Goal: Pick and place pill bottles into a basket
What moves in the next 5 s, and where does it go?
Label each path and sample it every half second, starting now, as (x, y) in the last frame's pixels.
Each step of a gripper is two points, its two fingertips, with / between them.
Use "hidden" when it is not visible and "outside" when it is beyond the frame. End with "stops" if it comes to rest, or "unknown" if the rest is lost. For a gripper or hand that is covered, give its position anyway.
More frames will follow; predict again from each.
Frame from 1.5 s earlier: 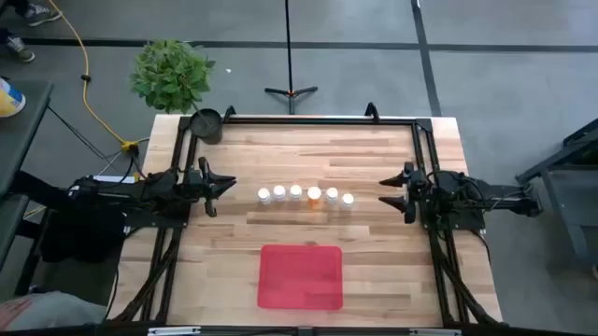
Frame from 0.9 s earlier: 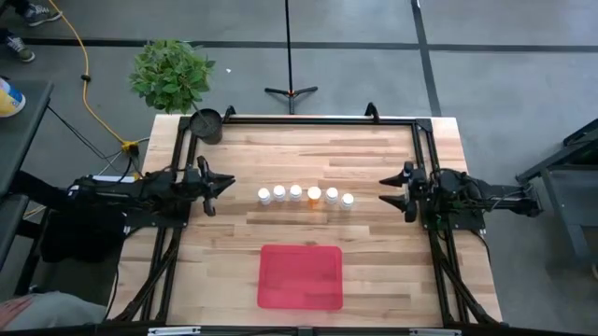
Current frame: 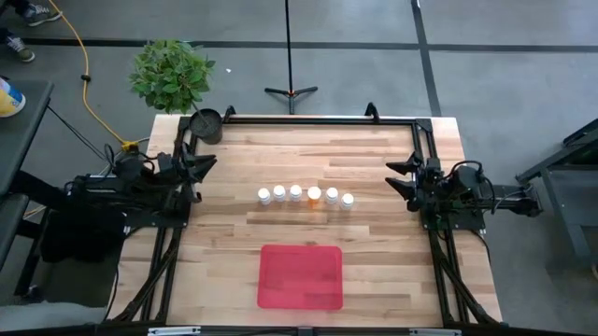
robot's left gripper: (217, 154)/(218, 160) (210, 130)/(213, 136) (215, 132)/(217, 139) (213, 153)/(213, 160) (233, 169)/(232, 175) (251, 175)/(251, 180) (258, 180)/(258, 184) (261, 184)/(261, 188) (263, 186)/(263, 191) (263, 191)/(263, 199) (264, 179)/(266, 199)
robot's right gripper: (386, 178)/(387, 165) (384, 180)/(385, 168) (383, 182)/(384, 170) (383, 183)/(384, 170) (383, 183)/(384, 170) (382, 186)/(382, 174) (382, 187)/(382, 175) (381, 188)/(382, 176) stops

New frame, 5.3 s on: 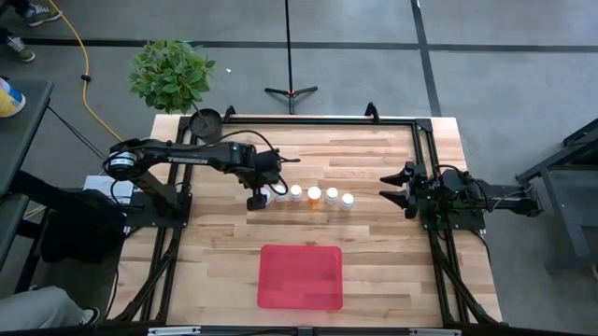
white pill bottle: (264, 196) (264, 196) (264, 196) (264, 196) (264, 196) (264, 196) (264, 196) hidden hidden (270, 156) (277, 181)
robot's left gripper: (263, 179)/(264, 201) (264, 183)/(265, 205) (267, 184)/(269, 205) (267, 188)/(268, 204) (266, 191)/(267, 203) (266, 191)/(267, 202) (265, 191)/(266, 202) (256, 186)/(258, 197) (256, 178)/(258, 190) (270, 148)/(273, 159) (279, 146)/(272, 157)

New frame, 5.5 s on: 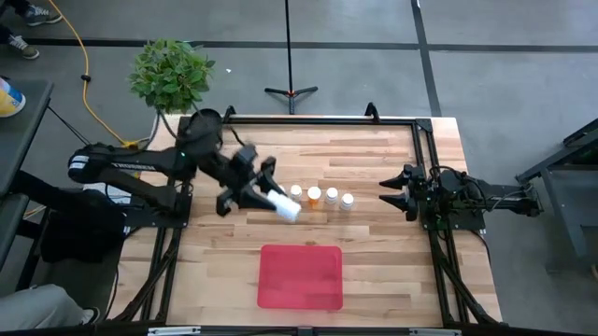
white pill bottle: (284, 205) (302, 254) (301, 245) (311, 243) hidden hidden hidden hidden hidden hidden hidden
robot's left gripper: (288, 201)/(278, 212) (303, 246)/(296, 258) (303, 235)/(299, 250) (315, 234)/(311, 249) (319, 235)/(316, 250) (328, 233)/(325, 247) (328, 243)/(325, 257) (328, 246)/(325, 260) (324, 251)/(320, 264) (326, 252)/(322, 266) (330, 249)/(324, 270)
robot's right gripper: (380, 197)/(380, 185) (381, 198)/(380, 187) (382, 199)/(379, 188) (381, 202)/(379, 191) (380, 206)/(378, 195) stops

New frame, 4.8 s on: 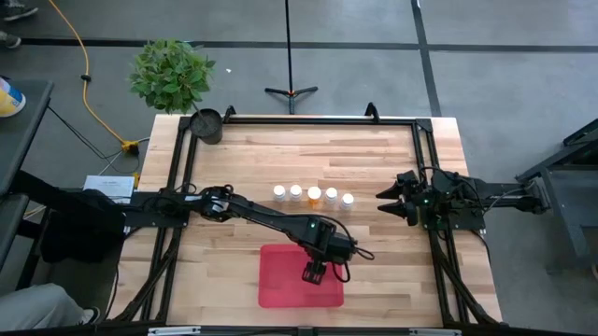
robot's left gripper: (327, 250)/(322, 269) (335, 245)/(329, 266) (341, 211)/(339, 234) (323, 165)/(324, 188) (297, 131)/(300, 155) (263, 103)/(270, 127) (234, 105)/(243, 127) (250, 137)/(256, 157) (259, 149)/(264, 168) (257, 157)/(263, 176) (269, 167)/(272, 186)

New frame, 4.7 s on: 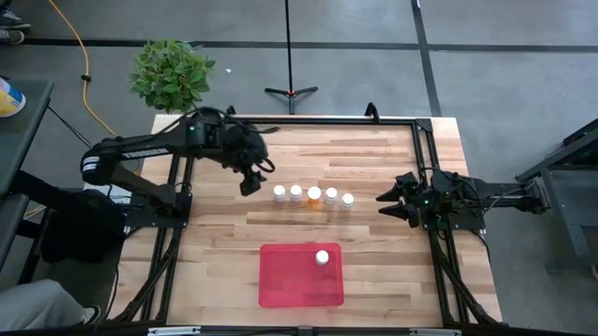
robot's left gripper: (262, 161)/(267, 180) (272, 170)/(274, 189) (276, 169)/(279, 188) (277, 172)/(279, 190) (278, 176)/(280, 194) (280, 180)/(282, 197) (279, 184)/(281, 201) (283, 184)/(284, 201) (281, 184)/(283, 201) (280, 188)/(282, 204) (281, 191)/(282, 201)

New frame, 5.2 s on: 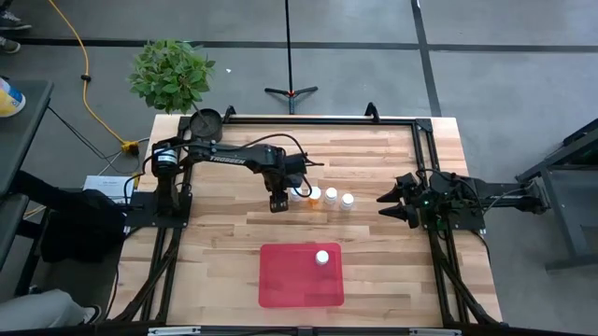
white pill bottle: hidden hidden hidden (268, 132) (257, 120) (262, 166) (285, 219) (299, 243) (292, 248) (292, 258) (300, 261)
robot's left gripper: (281, 191)/(282, 201) (275, 191)/(276, 201) (273, 161)/(276, 171) (268, 125)/(272, 135) (253, 104)/(251, 118) (264, 158)/(252, 173) (300, 220)/(290, 234) (306, 241)/(301, 253) (293, 241)/(292, 255) (292, 251)/(291, 265) (303, 254)/(301, 269)

